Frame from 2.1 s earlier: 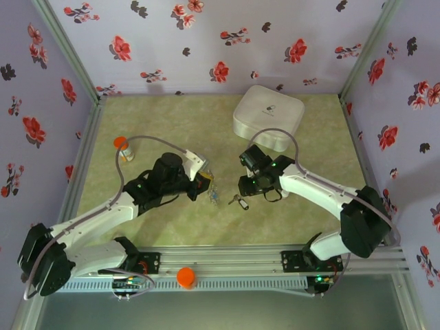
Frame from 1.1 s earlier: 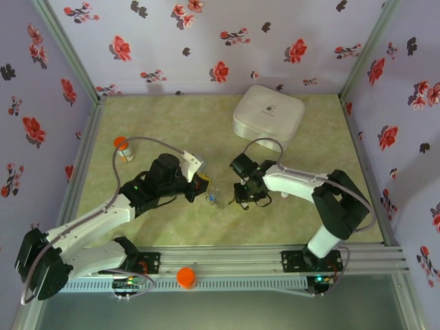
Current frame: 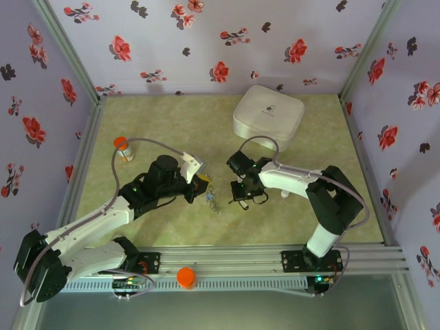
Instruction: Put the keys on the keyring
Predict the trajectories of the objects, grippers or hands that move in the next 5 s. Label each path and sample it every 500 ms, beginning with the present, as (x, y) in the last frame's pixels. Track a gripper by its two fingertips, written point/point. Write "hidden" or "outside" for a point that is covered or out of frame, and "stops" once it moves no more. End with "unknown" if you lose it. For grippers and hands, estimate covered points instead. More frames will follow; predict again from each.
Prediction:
large metal keyring with yellow grip: (211, 192) (211, 193) (218, 196) (217, 197) (219, 195) (218, 196) (217, 201) stops
key with blue tag: (210, 198) (212, 201) (219, 204) (217, 204) (218, 201) (220, 199) (223, 203) (223, 204) (222, 205) (220, 207) (220, 209)
key with black tag: (239, 201) (240, 186) (229, 184) (225, 187) hidden hidden hidden hidden hidden hidden hidden
robot's left gripper: (210, 181)/(210, 181) (211, 182)/(211, 182) (217, 187)/(217, 187) (216, 186)/(216, 186) (219, 184)/(219, 184) (218, 185)/(218, 185) (219, 189)/(219, 189) (221, 191)/(221, 191) (222, 193)/(222, 193) (220, 190)/(220, 190) (219, 190)/(219, 190)
robot's right gripper: (241, 196)/(241, 196) (241, 180)/(242, 180) (232, 179)/(232, 179) (234, 185)/(234, 185) (224, 189)/(224, 189) (228, 184)/(228, 184) (229, 184)/(229, 184) (225, 185)/(225, 185) (225, 187)/(225, 187) (225, 189)/(225, 189) (223, 185)/(223, 185)

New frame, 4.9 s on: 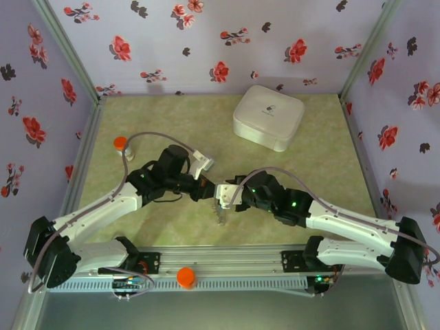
robot's right gripper: (223, 186)/(223, 185) (223, 184)/(223, 184) (222, 186)/(222, 186) (224, 189)/(224, 188) (224, 186)/(224, 186) (224, 186)/(224, 186) (224, 187)/(224, 187) (224, 189)/(224, 189) (223, 194)/(223, 194) (226, 200)/(226, 200) (233, 195)/(233, 195)

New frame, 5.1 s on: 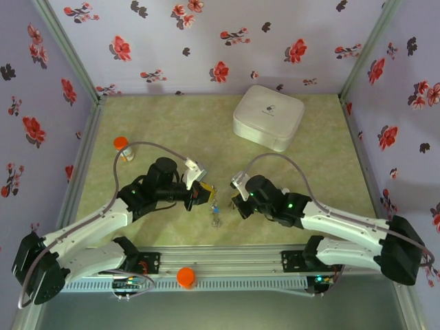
large metal keyring with yellow grip: (214, 204) (216, 198) (215, 199) (216, 200) (209, 197) (193, 185) (195, 198) (201, 210) stops
key with blue tag: (215, 210) (216, 205) (215, 204) (216, 206) (210, 204) (198, 193) (198, 214) (201, 231) stops
robot's left gripper: (215, 193)/(215, 193) (214, 187)/(214, 187) (213, 190)/(213, 190) (215, 192)/(215, 192) (213, 188)/(213, 188) (185, 158)/(185, 158) (217, 209)/(217, 209) (209, 203)/(208, 218) (174, 166)/(188, 171) (164, 173)/(175, 170) (174, 189)/(181, 187)
robot's right gripper: (234, 196)/(235, 196) (236, 201)/(236, 201) (235, 188)/(241, 186) (231, 183)/(237, 179) (228, 180)/(233, 175) (233, 176)/(239, 172) (243, 174)/(250, 171) (247, 178)/(254, 175) (227, 214)/(233, 211) (221, 210)/(226, 208) (225, 196)/(230, 195)

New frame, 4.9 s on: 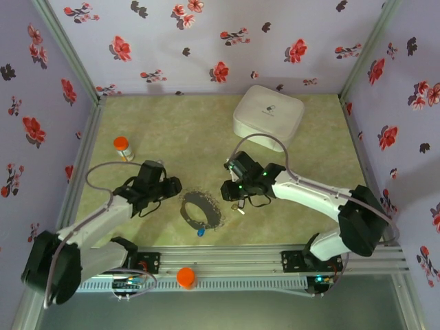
large metal keyring with yellow grip: (201, 210) (201, 210) (201, 210) (201, 210) (198, 199) (192, 179) (189, 165) (196, 177) (195, 181) (191, 184) (196, 190)
key with blue tag: (201, 232) (201, 232) (201, 232) (201, 232) (194, 221) (188, 210) hidden (206, 189) (193, 192) (185, 199) (192, 205)
robot's left gripper: (170, 188)/(179, 184) (179, 188)/(185, 187) (182, 192)/(187, 191) (185, 191)/(187, 191) (186, 189)/(186, 189) (187, 164)/(187, 164) (191, 156)/(191, 155) (194, 165)/(194, 165) (195, 170)/(195, 169) (193, 171)/(195, 168) (176, 143)/(191, 132)
robot's right gripper: (225, 194)/(230, 193) (227, 196)/(232, 195) (228, 198)/(233, 197) (229, 198)/(234, 197) (231, 196)/(235, 195) (223, 178)/(227, 175) (206, 176)/(209, 172) (202, 177)/(204, 172) (198, 173)/(201, 168) (196, 171)/(197, 171) (203, 173)/(203, 172)

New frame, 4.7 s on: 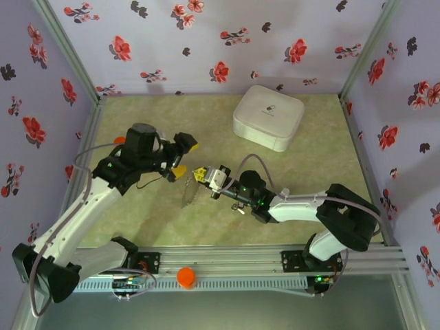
large metal keyring with yellow grip: (191, 188) (200, 191) (209, 193) (218, 196) (221, 197) (222, 194) (217, 190) (207, 186) (198, 182) (199, 180) (208, 183)
key with blue tag: (187, 202) (196, 207) (205, 212) (214, 217) (226, 217) (227, 213) (221, 208) (209, 202) (199, 196) (200, 194) (221, 198)
robot's left gripper: (187, 166)/(197, 145) (170, 137)/(190, 140) (202, 160)/(209, 181) (214, 173)/(215, 187) (220, 186)/(220, 186) (220, 186)/(220, 186) (218, 174)/(218, 174) (203, 166)/(203, 166) (194, 168)/(194, 168) stops
robot's right gripper: (196, 172)/(196, 172) (211, 175)/(211, 175) (224, 183)/(224, 183) (224, 185)/(224, 185) (222, 186)/(222, 186) (231, 191)/(234, 181) (244, 182)/(251, 178) (243, 199)/(250, 198) (240, 207)/(248, 206) (239, 208)/(245, 205) (239, 206)/(242, 204)

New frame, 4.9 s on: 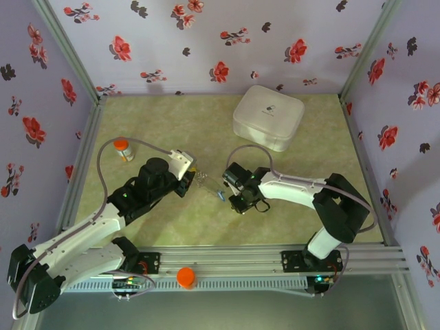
large metal keyring with yellow grip: (207, 182) (211, 188) (214, 194) (218, 199) (214, 204) (213, 202) (215, 203) (214, 206) stops
key with blue tag: (221, 196) (223, 205) (224, 214) (226, 223) (209, 217) (208, 220) (213, 224) (211, 226) (210, 227) (214, 227) (215, 227)
key with black tag: (239, 207) (235, 205) (232, 202) (229, 200) (219, 200) (219, 200) (220, 201) stops
robot's left gripper: (194, 168)/(194, 168) (194, 168)/(194, 168) (198, 172)/(198, 172) (210, 186)/(210, 186) (214, 192)/(214, 192) (216, 194)/(216, 194) (215, 195)/(215, 195) stops
robot's right gripper: (239, 206)/(242, 204) (240, 205)/(240, 205) (238, 190)/(238, 190) (230, 196)/(230, 196) (223, 195)/(223, 195) stops

